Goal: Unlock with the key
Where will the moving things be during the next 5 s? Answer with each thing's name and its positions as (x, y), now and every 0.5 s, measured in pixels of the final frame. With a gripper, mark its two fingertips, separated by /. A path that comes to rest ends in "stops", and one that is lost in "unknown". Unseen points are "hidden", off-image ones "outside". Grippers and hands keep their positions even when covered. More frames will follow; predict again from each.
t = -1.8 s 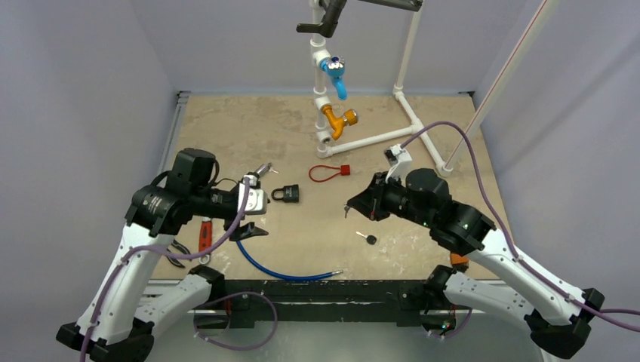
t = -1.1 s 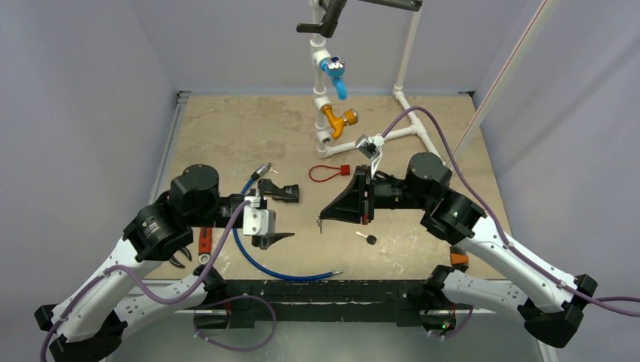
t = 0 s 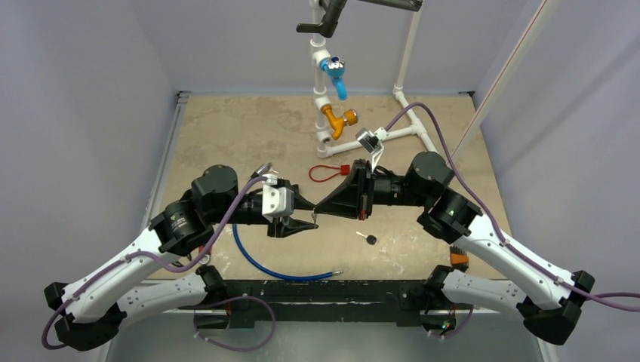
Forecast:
small keys on a ring: (314, 217) (313, 219) (312, 219) (306, 224) (295, 232) (295, 232) (298, 232) (301, 231) (304, 231) (320, 230) (347, 233)
robot's left gripper: (316, 212)/(316, 225) (315, 211)/(315, 220) (308, 213)/(308, 213) (294, 209)/(294, 209) (284, 225)/(284, 225) (291, 226)/(291, 226) (293, 223)/(293, 223) (294, 223)/(294, 223) (295, 223)/(295, 223) (291, 201)/(289, 210) (305, 176)/(304, 205)
robot's right gripper: (317, 209)/(317, 209) (316, 211)/(316, 211) (316, 210)/(316, 210) (320, 213)/(320, 212) (317, 213)/(320, 205) (302, 222)/(301, 216) (296, 231)/(295, 229) (298, 231)/(298, 231) (303, 228)/(303, 228) (312, 226)/(312, 226) (345, 231)/(345, 231)

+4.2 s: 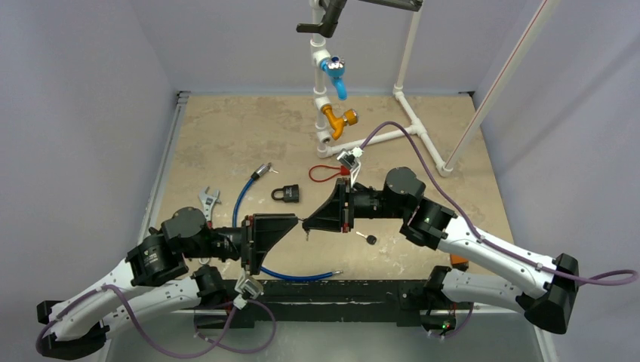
small keys on a ring: (306, 229) (333, 231) (360, 234) (384, 235) (380, 232) (374, 234) stops
white pipe frame with blue and orange taps: (385, 95) (390, 94) (396, 94) stops
robot's left gripper: (296, 221)/(294, 219) (295, 170)/(294, 200) (320, 187)/(318, 208) (338, 185)/(339, 198) (328, 184)/(331, 198) (316, 181)/(323, 194) (318, 179)/(325, 191) (325, 190)/(328, 201) (328, 183)/(328, 186) (328, 171)/(328, 171) (328, 180)/(328, 180)
robot's right gripper: (305, 225)/(305, 225) (325, 229)/(325, 229) (361, 233)/(361, 233) (384, 230)/(384, 230) (378, 228)/(378, 228) (373, 231)/(373, 231) (367, 233)/(367, 233) (364, 232)/(364, 232) (368, 233)/(368, 233) stops

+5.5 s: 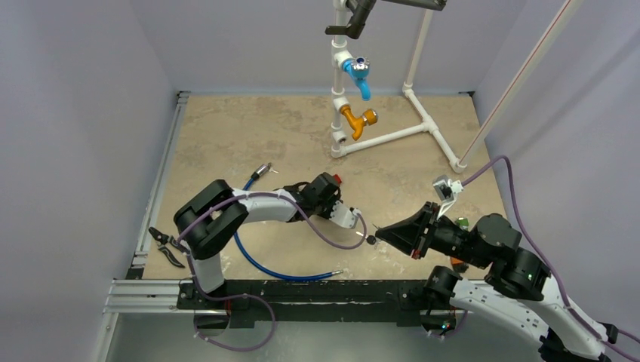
red cable padlock: (326, 184) (317, 202) (308, 220) (304, 227) (305, 226) (306, 225) (298, 229) (265, 206) (253, 212) (261, 198) (261, 190)
small keys on a ring: (377, 234) (376, 234) (375, 233) (375, 233) (376, 232) (376, 231) (376, 229) (357, 220) (323, 224) (319, 226) (307, 215)
robot's left gripper: (324, 198)/(324, 198) (308, 231)/(308, 232) (315, 213)/(321, 223) (316, 215)/(323, 225) (317, 207)/(327, 222) (317, 204)/(328, 222) (317, 216)/(319, 221) (281, 206)/(280, 216) (265, 222)/(263, 231) (280, 202)/(278, 211) (281, 180)/(281, 190)
robot's right gripper: (375, 231)/(375, 231) (375, 231)/(375, 231) (373, 231)/(373, 231) (375, 230)/(375, 230) (374, 230)/(374, 230) (374, 228)/(374, 228) (374, 226)/(374, 226) (355, 216)/(355, 216) (321, 220)/(321, 220) (318, 223)/(318, 223) (307, 209)/(307, 209)

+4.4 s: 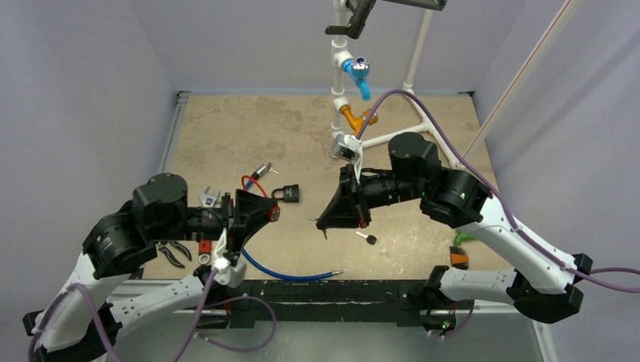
red cable padlock: (261, 199) (261, 191) (261, 183) (261, 180) (260, 181) (259, 181) (257, 179) stops
small keys on a ring: (320, 227) (309, 216) (298, 206) (292, 201) (289, 202) (287, 203) (285, 202) (283, 200) stops
robot's left gripper: (276, 207)/(274, 216) (282, 181)/(281, 190) (281, 182)/(280, 192) (280, 183)/(280, 193) (280, 186)/(278, 195) stops
robot's right gripper: (319, 223)/(319, 223) (308, 213)/(308, 213) (299, 198)/(299, 198) (290, 199)/(290, 199) (289, 199)/(289, 199) (287, 201)/(287, 201) (285, 201)/(285, 201) (282, 199)/(282, 199) (278, 197)/(278, 197) (276, 197)/(276, 197) (273, 204)/(280, 195)

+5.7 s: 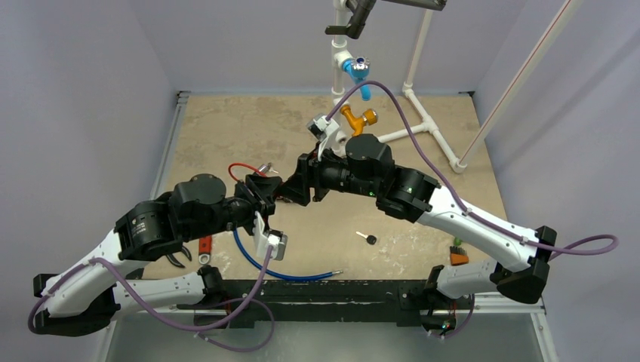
red cable padlock: (256, 180) (255, 181) (270, 205) (272, 209) (263, 219) (265, 215) (266, 212) (266, 213) (262, 217) stops
small keys on a ring: (283, 196) (281, 190) (293, 208) (300, 210) (298, 222) (298, 210) (297, 200) (296, 202) hidden hidden hidden
robot's left gripper: (280, 185)/(278, 194) (279, 182)/(279, 192) (276, 174)/(283, 216) (286, 196)/(286, 232) (289, 223)/(289, 228) (287, 213)/(287, 218) (289, 208)/(290, 213) (289, 207)/(290, 212) (287, 213)/(288, 217) stops
robot's right gripper: (279, 188)/(288, 181) (277, 186)/(279, 185) (288, 205)/(289, 204) (292, 207)/(293, 205) (289, 215)/(290, 212) (308, 202)/(316, 189) (312, 181)/(312, 181) (298, 189)/(298, 189) (295, 190)/(295, 190) (290, 194)/(290, 194) (316, 189)/(330, 175)

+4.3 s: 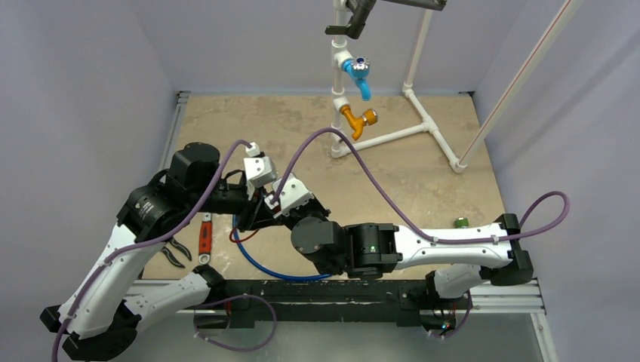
red cable padlock: (257, 222) (261, 220) (265, 217) (264, 217) (261, 218) (260, 204) (258, 194) (260, 197) (265, 211) (267, 218) (268, 218)
small keys on a ring: hidden hidden (297, 210) (294, 210) (291, 210) (288, 205) (286, 202) (292, 204) (298, 214) (302, 217) (303, 216)
robot's left gripper: (284, 216)/(285, 220) (286, 213)/(287, 218) (287, 217)/(287, 221) (287, 217)/(287, 222) (284, 218)/(284, 223) (276, 204)/(276, 209) (275, 194)/(274, 199) (279, 190)/(279, 196) (285, 209)/(285, 214) (291, 224)/(291, 229) (293, 224)/(293, 229)
robot's right gripper: (289, 193)/(289, 193) (312, 187)/(327, 175) (297, 204)/(305, 192) (294, 210)/(296, 205) (292, 208)/(292, 208) (285, 201)/(285, 201) (286, 200)/(286, 200) (292, 194)/(296, 193) (311, 188)/(320, 175) (296, 213)/(301, 196) (288, 217)/(291, 208)

